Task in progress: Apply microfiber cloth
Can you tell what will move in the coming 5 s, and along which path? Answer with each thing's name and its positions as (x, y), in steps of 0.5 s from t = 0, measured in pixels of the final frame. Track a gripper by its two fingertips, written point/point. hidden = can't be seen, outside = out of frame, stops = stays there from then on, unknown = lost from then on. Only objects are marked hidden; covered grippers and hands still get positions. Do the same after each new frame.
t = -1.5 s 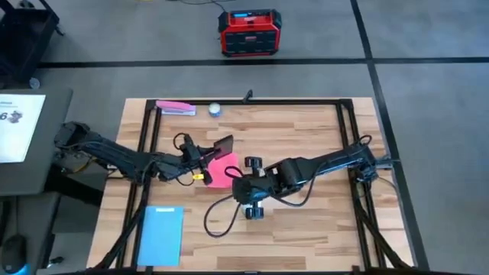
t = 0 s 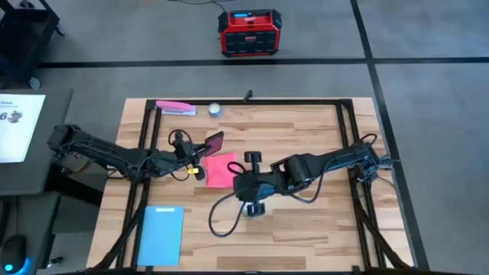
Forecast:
black smartphone: (214, 144) (210, 143) (206, 142) (206, 142) (204, 138) stops
left gripper: (212, 146)/(212, 149) (207, 145)/(208, 148) (203, 145)/(204, 148) (202, 144)/(203, 147) (201, 141)/(202, 144) stops
right gripper: (246, 192)/(246, 196) (230, 185)/(231, 188) (215, 177)/(216, 179) (229, 154)/(230, 156) (238, 143)/(239, 146) (236, 146)/(237, 148) (232, 151)/(233, 154) (229, 154)/(230, 160) (226, 157)/(228, 166) (223, 160)/(226, 171) (223, 163)/(224, 168)

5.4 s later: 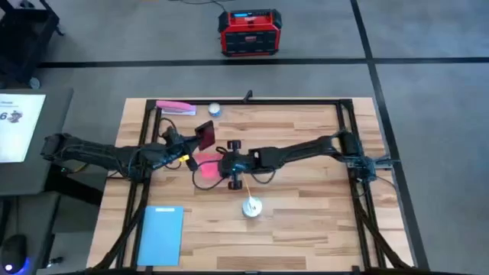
pink microfiber cloth: (214, 165) (212, 155) (210, 152) (209, 149) (211, 146) (211, 146) (209, 145) (208, 146) (207, 149) (214, 151) (231, 149)
right gripper: (219, 163)/(219, 167) (217, 152)/(216, 155) (214, 146)/(213, 149) (213, 142)/(212, 145) (213, 140)/(212, 143) (211, 139)/(211, 142) (210, 137)/(209, 140) (210, 138)/(209, 141) (210, 139)/(209, 142) (217, 142)/(216, 145) (240, 141)/(239, 144)

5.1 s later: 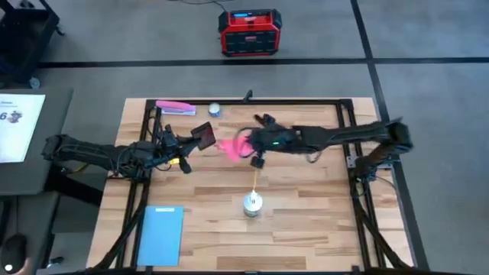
pink microfiber cloth: (235, 148) (260, 155) (277, 161) (280, 168) (280, 172) (280, 170) stops
right gripper: (245, 141)/(244, 144) (270, 149)/(270, 152) (287, 158)/(286, 161) (290, 166)/(290, 168) (291, 169)/(291, 171) (293, 168)/(293, 170) (293, 156)/(293, 161) (293, 154)/(295, 167) (303, 150)/(305, 165) (311, 146)/(311, 156) (306, 153)/(306, 157)

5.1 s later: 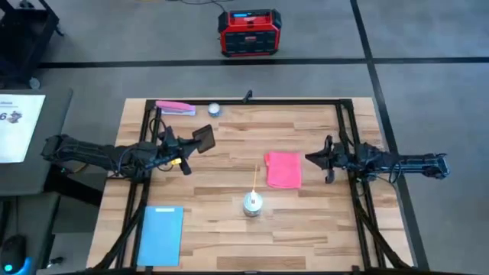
black smartphone: (203, 139) (204, 146) (204, 164) (201, 174) (199, 177) (200, 177) (205, 177) stops
left gripper: (200, 141)/(201, 144) (202, 147)/(202, 150) (201, 163)/(201, 166) (198, 172)/(197, 175) (196, 175)/(196, 178) (197, 175)/(196, 178) (202, 173)/(200, 180) (193, 172)/(192, 176) (186, 178)/(186, 180) (183, 192)/(182, 195) (186, 187)/(186, 189)

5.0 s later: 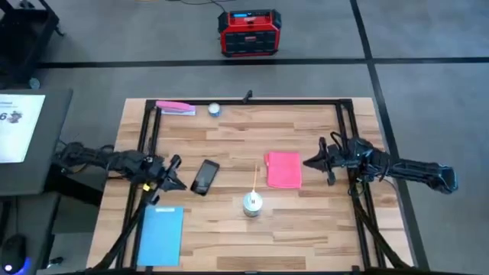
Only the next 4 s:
left gripper: (186, 187)/(186, 189) (193, 180)/(193, 183) (193, 180)/(193, 182) (193, 179)/(193, 180) (196, 170)/(196, 172) stops

